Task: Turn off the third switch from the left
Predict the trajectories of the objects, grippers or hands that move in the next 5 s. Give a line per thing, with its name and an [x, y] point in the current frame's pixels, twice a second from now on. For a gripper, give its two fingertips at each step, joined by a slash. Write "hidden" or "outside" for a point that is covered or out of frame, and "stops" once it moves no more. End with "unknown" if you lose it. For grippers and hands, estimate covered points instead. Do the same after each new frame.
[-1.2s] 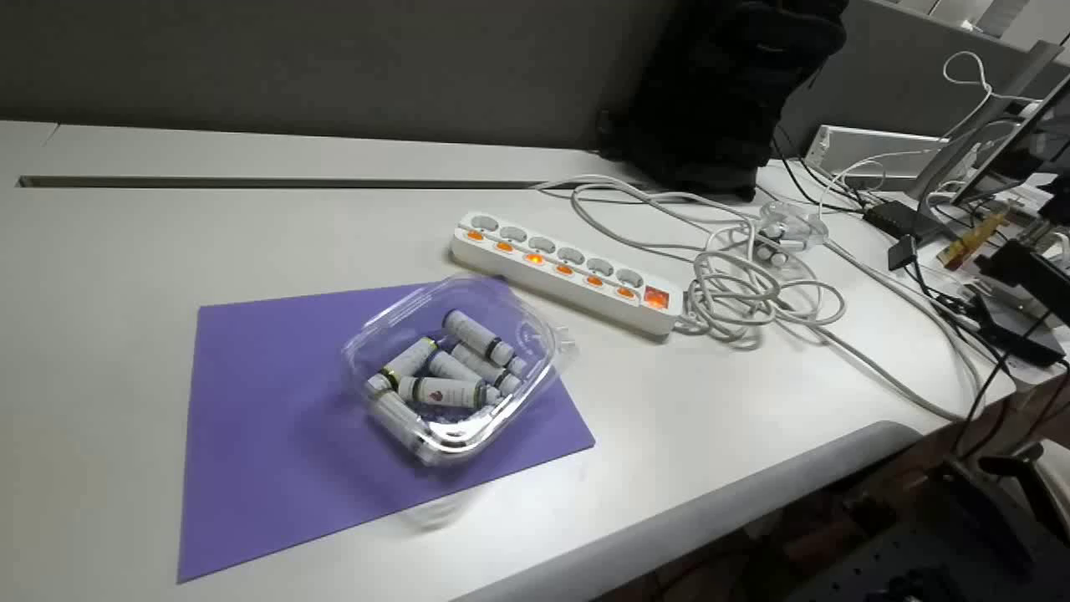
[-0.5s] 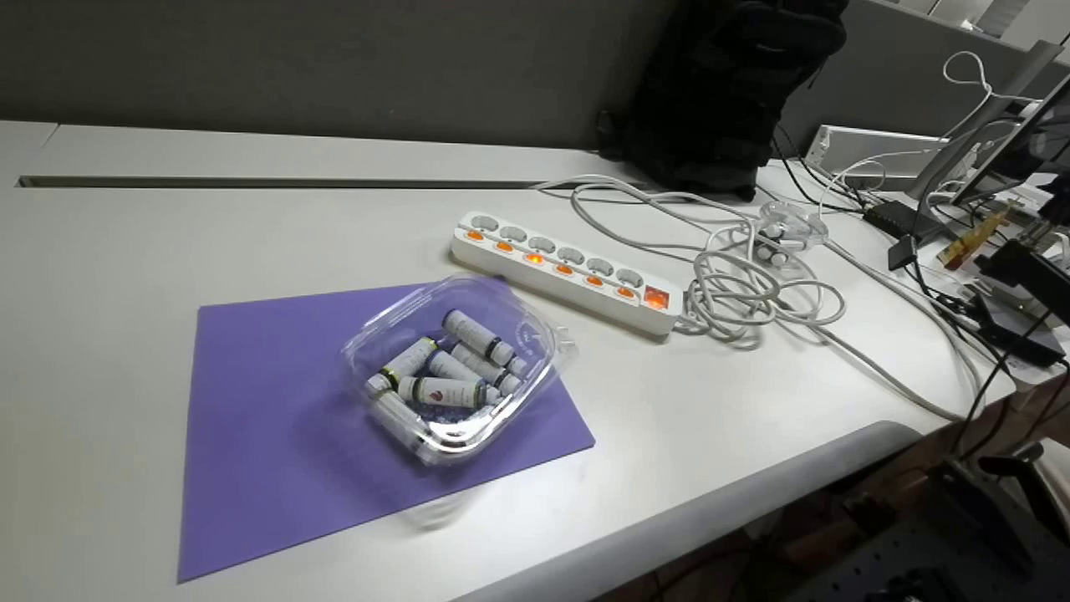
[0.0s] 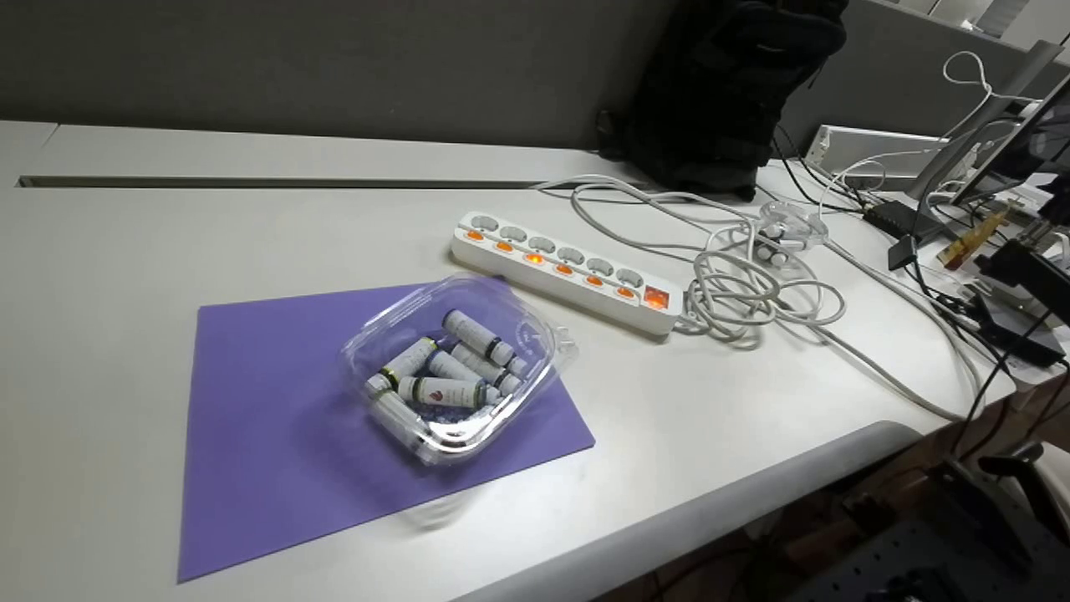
black robot gripper: outside [751, 62]/[796, 87] [716, 125]/[736, 136] [697, 158]/[706, 164] [687, 176]/[694, 180] [663, 211]/[671, 214] [628, 240]/[635, 243] [589, 249]/[596, 252] [558, 244]/[565, 246] [542, 249]/[549, 252] [536, 256]/[543, 259]

